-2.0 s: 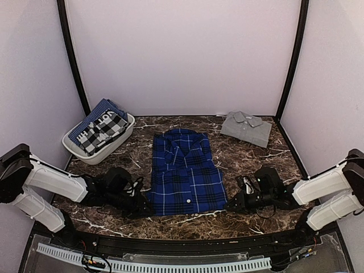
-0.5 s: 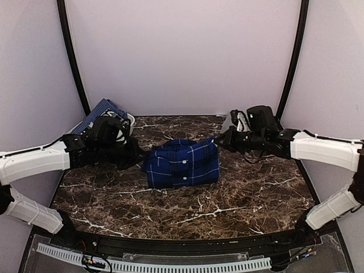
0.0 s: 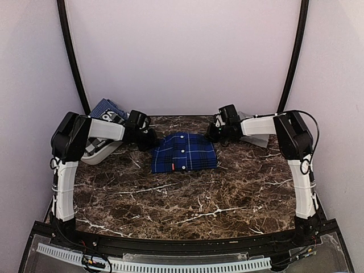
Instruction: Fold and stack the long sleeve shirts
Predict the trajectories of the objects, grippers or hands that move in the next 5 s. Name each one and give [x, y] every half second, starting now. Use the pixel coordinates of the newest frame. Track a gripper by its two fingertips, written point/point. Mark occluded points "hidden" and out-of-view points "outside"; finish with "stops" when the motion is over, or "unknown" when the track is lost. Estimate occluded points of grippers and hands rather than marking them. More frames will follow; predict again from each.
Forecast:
blue plaid shirt: [184, 152] [187, 180] [186, 195] stops
robot's left gripper: [159, 145]/[160, 145] [160, 165]/[160, 165] [154, 180]/[156, 178] [148, 163]/[156, 157] [167, 175]/[170, 174] [161, 174]/[163, 173] [154, 172]/[158, 171] [150, 160]/[156, 158] [140, 173]/[150, 170] [134, 188]/[148, 185] [142, 198]/[155, 195]
robot's right gripper: [203, 138]/[203, 138] [207, 162]/[207, 162] [215, 175]/[215, 175] [215, 164]/[221, 165] [201, 175]/[205, 175] [210, 169]/[214, 171] [215, 158]/[221, 160] [202, 187]/[209, 187] [207, 199]/[214, 199] [200, 183]/[207, 183] [190, 181]/[197, 181]

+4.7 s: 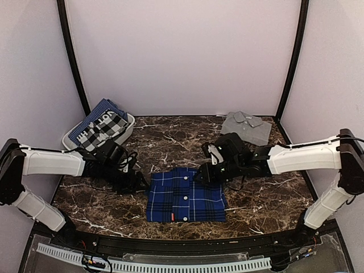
blue plaid shirt: [186, 195] [186, 195] [186, 195] [187, 195] [174, 191] [159, 180] [144, 171] [143, 156] [156, 160] [173, 172] [183, 181]
robot's left gripper: [136, 192]/[149, 188] [143, 202]/[156, 198] [152, 203]/[161, 198] [157, 203]/[160, 201] [145, 195]/[146, 195] [131, 177]/[132, 177] [126, 162]/[127, 162] [153, 139]/[154, 139] [160, 137]/[161, 137] [191, 159]/[194, 157] [198, 158]/[210, 154]
robot's right gripper: [193, 179]/[200, 179] [192, 183]/[199, 183] [193, 185]/[200, 184] [193, 185]/[200, 185] [194, 180]/[201, 179] [184, 179]/[188, 179] [174, 183]/[176, 183] [137, 181]/[140, 181] [158, 172]/[162, 174] [199, 154]/[206, 156] [218, 157]/[231, 159]

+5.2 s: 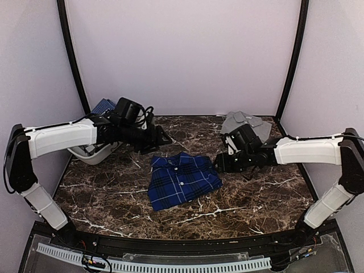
blue plaid shirt: [183, 181] [184, 181] [189, 181] [191, 181] [186, 174] [182, 176] [181, 180] stops
robot's left gripper: [160, 150]/[172, 143] [135, 188]/[148, 182] [149, 192]/[160, 184] [158, 189]/[167, 182] [168, 181]/[169, 180] [156, 159]/[158, 158] [136, 173]/[148, 168] [143, 165]/[153, 161] [148, 165]/[153, 163] [153, 164]/[153, 164] [156, 162]/[157, 162]
robot's right gripper: [213, 167]/[224, 167] [217, 183]/[221, 182] [220, 188]/[229, 188] [212, 174]/[226, 174] [210, 172]/[210, 172] [195, 152]/[196, 152] [219, 176]/[231, 177] [205, 156]/[214, 156] [201, 161]/[209, 161] [203, 163]/[205, 163] [203, 156]/[203, 156]

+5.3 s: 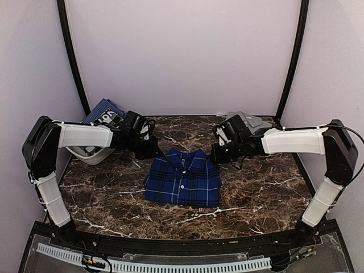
blue plaid shirt: [183, 179] [183, 180] [183, 181] [183, 181] [185, 182] [188, 184] [192, 186] [192, 187] [180, 187] [168, 188] [159, 187]
robot's left gripper: [162, 154]/[162, 154] [154, 159]/[165, 156] [142, 169]/[151, 166] [145, 181]/[149, 178] [152, 181]/[152, 181] [156, 196]/[157, 196] [156, 199]/[160, 197] [152, 171]/[159, 169] [181, 179]/[185, 177] [164, 188]/[168, 186] [137, 184]/[142, 183]
robot's right gripper: [210, 158]/[210, 158] [215, 171]/[218, 171] [217, 174]/[219, 174] [217, 174]/[218, 174] [216, 172]/[217, 172] [222, 167]/[222, 167] [223, 174]/[223, 174] [224, 168]/[232, 169] [225, 167]/[234, 168] [224, 163]/[233, 163] [220, 160]/[229, 161]

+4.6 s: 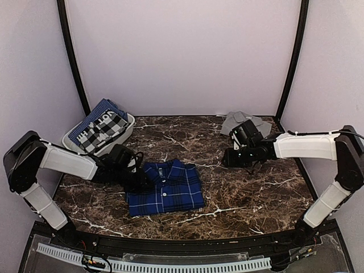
blue plaid shirt: [164, 188] [157, 187] [151, 186] [151, 186] [151, 186] [151, 186] [151, 186] [151, 186] [151, 186] [151, 186] [152, 181]
folded grey shirt: [246, 129] [246, 129] [246, 129] [246, 130] [244, 137] [232, 159] [225, 172] [227, 176] stops
robot's left gripper: [149, 187]/[153, 186] [136, 178]/[143, 176] [142, 153]/[151, 151] [143, 156]/[151, 153] [146, 157]/[154, 155] [154, 163]/[161, 161] [158, 170]/[166, 167] [119, 168]/[128, 163] [108, 188]/[120, 182] [119, 190]/[128, 185] [127, 185]/[128, 184]
robot's right gripper: [223, 161]/[232, 162] [221, 154]/[231, 155] [227, 128]/[237, 129] [234, 129]/[244, 129] [239, 144]/[248, 145] [216, 177]/[227, 175] [220, 184]/[231, 183] [202, 175]/[215, 175] [180, 182]/[193, 181] [171, 185]/[183, 184] [170, 180]/[171, 180]

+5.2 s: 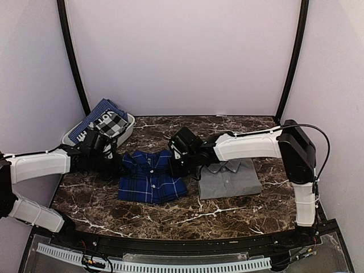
blue plaid shirt: [152, 177] [178, 160] [216, 163] [233, 167] [231, 173] [231, 175] [231, 175] [231, 175] [243, 178] [265, 185] [271, 187]
folded grey shirt: [227, 176] [227, 176] [227, 176] [227, 176] [227, 176] [227, 176] [227, 176] [227, 176] [240, 180] [262, 187] [269, 189]
robot's left gripper: [130, 172]/[131, 172] [160, 153]/[161, 153] [205, 160]/[206, 159] [212, 160]/[214, 160] [197, 180]/[210, 175] [180, 164]/[200, 157] [147, 148]/[166, 139] [144, 150]/[164, 141] [146, 153]/[166, 144] [150, 155]/[169, 146] [153, 156]/[171, 147]
robot's right gripper: [170, 174]/[170, 174] [196, 155]/[197, 155] [244, 158]/[244, 158] [252, 160]/[254, 160] [249, 157]/[264, 158] [228, 151]/[243, 153] [182, 151]/[201, 154] [171, 164]/[189, 166] [185, 168]/[203, 172] [214, 170]/[231, 177] [228, 175]/[244, 181]

